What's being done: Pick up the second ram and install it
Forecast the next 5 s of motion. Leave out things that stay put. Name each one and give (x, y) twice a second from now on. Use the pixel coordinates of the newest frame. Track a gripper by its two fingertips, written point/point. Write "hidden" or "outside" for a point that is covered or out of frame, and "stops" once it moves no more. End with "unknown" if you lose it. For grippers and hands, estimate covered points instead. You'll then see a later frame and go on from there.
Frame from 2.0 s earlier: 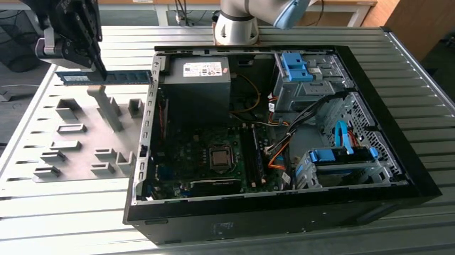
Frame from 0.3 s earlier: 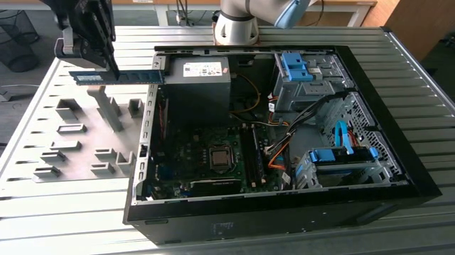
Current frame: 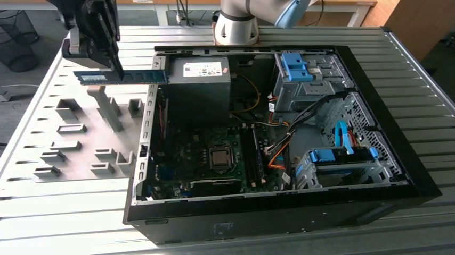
blue RAM stick: (122, 77) (126, 77) (132, 77) (139, 76) (146, 76) (154, 76) (162, 76) (169, 76) (174, 76) (182, 75) (189, 75)
gripper: (117, 77)/(117, 79) (122, 77)/(122, 79) (129, 77)/(128, 79) (135, 77)/(135, 79) (142, 77)/(142, 79) (149, 77)/(149, 79) (156, 77)/(156, 79) (163, 77)/(163, 78) (170, 77)/(170, 78) (176, 76)/(176, 78) (184, 76)/(183, 78)

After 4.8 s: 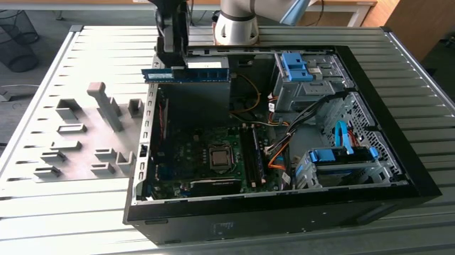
blue RAM stick: (186, 75) (193, 75) (200, 75) (206, 75) (213, 75) (220, 75) (228, 74) (236, 74) (244, 74) (252, 74) (255, 74)
gripper: (181, 76)/(180, 78) (188, 76)/(187, 78) (194, 76)/(194, 78) (201, 76)/(201, 78) (207, 76)/(207, 78) (215, 76)/(215, 77) (221, 75)/(221, 77) (229, 75)/(229, 77) (238, 75)/(238, 77) (247, 75)/(247, 77) (251, 75)/(252, 77)

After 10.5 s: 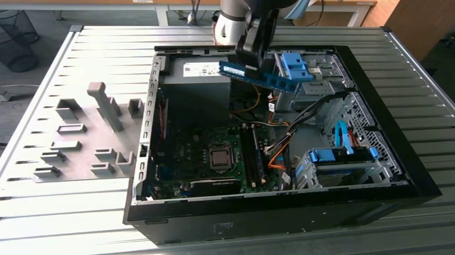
blue RAM stick: (259, 77) (259, 79) (259, 80) (258, 82) (258, 83) (257, 85) (257, 87) (256, 89) (255, 91) (254, 93) (253, 94)
gripper: (252, 77)/(251, 79) (252, 78)/(251, 80) (252, 79)/(251, 80) (252, 80)/(251, 81) (252, 81)/(250, 82) (252, 82)/(250, 83) (252, 83)/(250, 84) (252, 84)/(250, 85) stops

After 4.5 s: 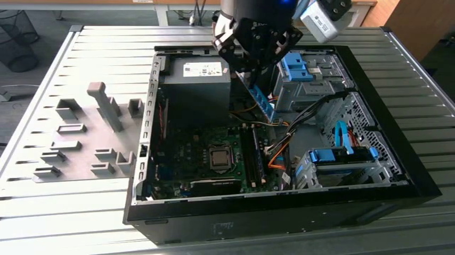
blue RAM stick: (254, 93) (253, 94) (252, 96) (252, 97) (251, 99) (251, 100) (251, 101) (251, 104) (250, 107) (250, 109) (250, 112)
gripper: (251, 87)/(249, 87) (251, 88)/(249, 88) (251, 89)/(249, 89) (250, 90)/(248, 90) (250, 91)/(248, 91) (250, 91)/(248, 91) (250, 92)/(248, 92) (250, 94)/(248, 94) (249, 96)/(247, 96) (249, 98)/(247, 98) (249, 100)/(246, 100)

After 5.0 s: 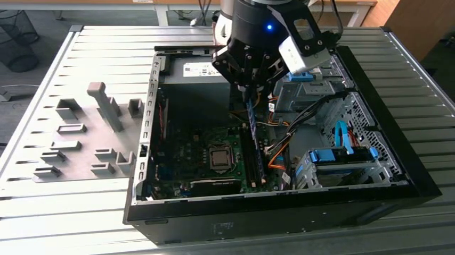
blue RAM stick: (250, 112) (250, 113) (250, 114) (250, 115) (250, 117) (250, 119) (250, 124) (252, 129) (253, 134) (253, 138) (253, 141)
gripper: (249, 100)/(246, 100) (248, 103)/(246, 103) (248, 103)/(246, 103) (248, 104)/(246, 104) (248, 104)/(246, 104) (248, 106)/(246, 106) (248, 110)/(246, 110) (248, 116)/(246, 116) (250, 119)/(248, 119) (250, 122)/(248, 122) (249, 125)/(247, 125)

